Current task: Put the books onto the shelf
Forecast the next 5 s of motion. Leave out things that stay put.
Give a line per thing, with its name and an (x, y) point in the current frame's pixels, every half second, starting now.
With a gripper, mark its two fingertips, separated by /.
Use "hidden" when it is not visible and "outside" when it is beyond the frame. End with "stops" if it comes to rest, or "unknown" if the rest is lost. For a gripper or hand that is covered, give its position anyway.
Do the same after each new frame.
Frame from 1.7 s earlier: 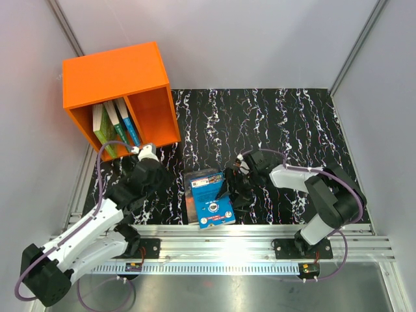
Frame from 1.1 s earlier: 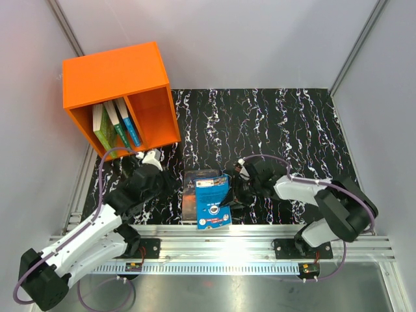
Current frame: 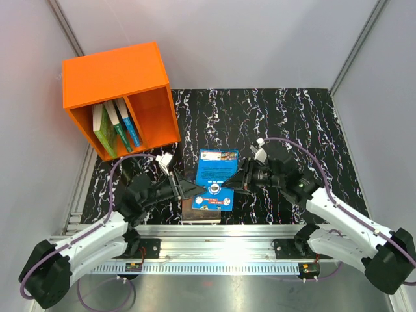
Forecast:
blue and yellow book: (215, 180) (194, 168) (169, 171) (170, 171) (166, 165) (167, 155) (169, 141) (165, 136) (158, 136) (157, 129) (156, 127)
robot's left gripper: (204, 190)/(206, 189) (195, 177)/(197, 177) (162, 179)/(165, 180) (159, 179)/(162, 180) (154, 179)/(157, 181) (146, 169)/(159, 176) (106, 165)/(132, 166) (94, 182)/(119, 179) (91, 187)/(116, 183) (94, 187)/(119, 184) (96, 189)/(121, 185)
robot's right gripper: (223, 186)/(225, 187) (215, 168)/(231, 175) (195, 141)/(213, 150) (167, 136)/(183, 151) (168, 158)/(170, 160) (171, 150)/(175, 153) (187, 139)/(192, 139) (165, 142)/(170, 141) (161, 130)/(165, 129) (156, 126)/(160, 125) (151, 128)/(160, 126)

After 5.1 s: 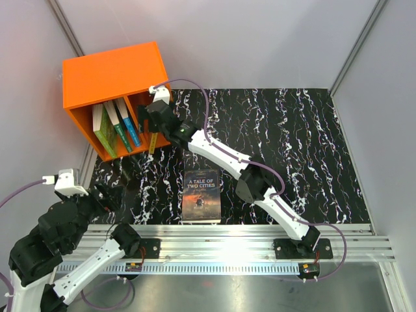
robot's left gripper: (96, 189)/(120, 186) (96, 193)/(120, 189) (95, 195)/(119, 191) (95, 197)/(118, 192) (93, 200)/(116, 195) (91, 202)/(113, 196) (90, 203)/(111, 197) (89, 202)/(111, 197) (134, 180)/(159, 184) (172, 200)/(191, 200) (195, 179)/(209, 176)
robot's right gripper: (140, 123)/(161, 120) (140, 126)/(161, 122) (155, 140)/(167, 138) (159, 136)/(164, 135) (156, 129)/(161, 129) (149, 130)/(161, 131) (155, 145)/(173, 145) (168, 146)/(189, 144) (207, 186)/(229, 185) (211, 202)/(232, 203) (209, 206)/(217, 208)

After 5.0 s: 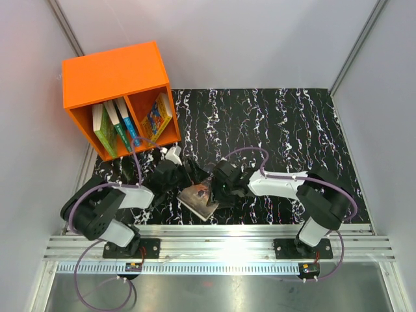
dark A Tale of Two Cities book: (205, 192) (207, 195) (215, 194) (225, 193) (228, 192) (229, 192) (231, 191) (233, 191) (235, 194) (231, 197) (226, 205)
robot's left gripper: (195, 180)/(209, 176) (194, 190)/(207, 186) (195, 205)/(208, 203) (202, 208)/(211, 203) (209, 207)/(214, 197) (210, 206)/(215, 196) (216, 202)/(226, 194) (219, 207)/(230, 198) (219, 207)/(230, 198) (215, 210)/(226, 201) (202, 200)/(212, 191)
robot's right gripper: (208, 205)/(219, 207) (223, 210)/(223, 210) (230, 193)/(230, 193) (230, 186)/(230, 186) (225, 177)/(229, 178) (241, 168)/(263, 174) (228, 174)/(244, 179) (236, 176)/(240, 178) (229, 182)/(236, 184) (232, 186)/(233, 187) (233, 194)/(233, 194)

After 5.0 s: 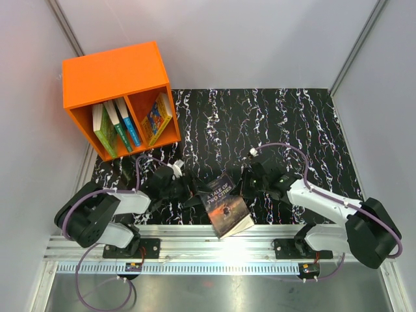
dark A Tale of Two Cities book: (226, 205) (225, 209) (220, 204) (223, 196) (214, 189) (206, 181) (198, 174) (186, 144) (163, 132) (160, 124) (157, 129)
robot's left gripper: (202, 200)/(212, 191) (201, 198)/(210, 189) (204, 198)/(206, 195) (208, 185)/(209, 184) (187, 174)/(189, 175) (198, 183)/(200, 185) (197, 179)/(200, 180) (146, 166)/(173, 171) (128, 182)/(149, 182) (134, 187)/(154, 186) (134, 188)/(154, 187)
robot's right gripper: (233, 194)/(233, 194) (234, 198)/(234, 198) (228, 195)/(228, 195) (225, 185)/(238, 190) (215, 152)/(234, 161) (193, 165)/(212, 179) (196, 178)/(201, 181) (185, 139)/(190, 140) (168, 135)/(173, 135) (161, 131)/(165, 131) (153, 139)/(158, 138)

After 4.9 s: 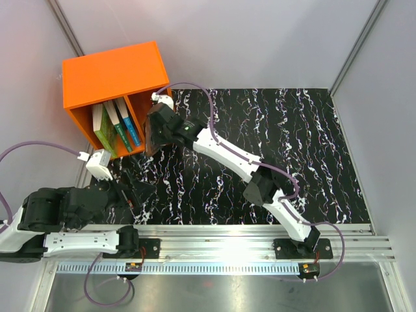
dark A Tale of Two Cities book: (156, 129) (164, 127) (165, 127) (159, 125) (156, 117) stops
robot's left gripper: (134, 188)/(154, 186) (130, 189)/(148, 187) (127, 190)/(143, 187) (127, 191)/(143, 188) (128, 191)/(145, 188) (134, 192)/(156, 193) (137, 193)/(159, 194) (142, 194)/(165, 196) (145, 193)/(168, 196) (134, 188)/(156, 187) (134, 178)/(156, 176)
robot's right gripper: (153, 139)/(158, 138) (171, 142)/(176, 141) (163, 133)/(168, 133) (155, 135)/(160, 134) (156, 124)/(161, 123) (151, 118)/(162, 117) (144, 112)/(166, 110) (152, 109)/(174, 108) (177, 115)/(181, 115) (181, 140)/(181, 140) (169, 137)/(169, 137)

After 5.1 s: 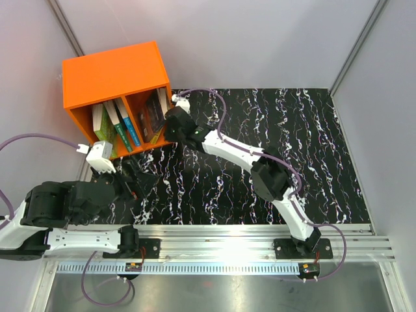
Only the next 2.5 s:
robot's left gripper: (134, 178)/(156, 176) (134, 179)/(156, 177) (134, 181)/(155, 179) (132, 180)/(155, 180) (144, 157)/(170, 158) (105, 172)/(128, 161)
robot's right gripper: (166, 135)/(166, 135) (165, 119)/(165, 119) (174, 126)/(174, 126) (178, 147)/(200, 142) (232, 161)/(254, 157) (251, 179)/(272, 176)

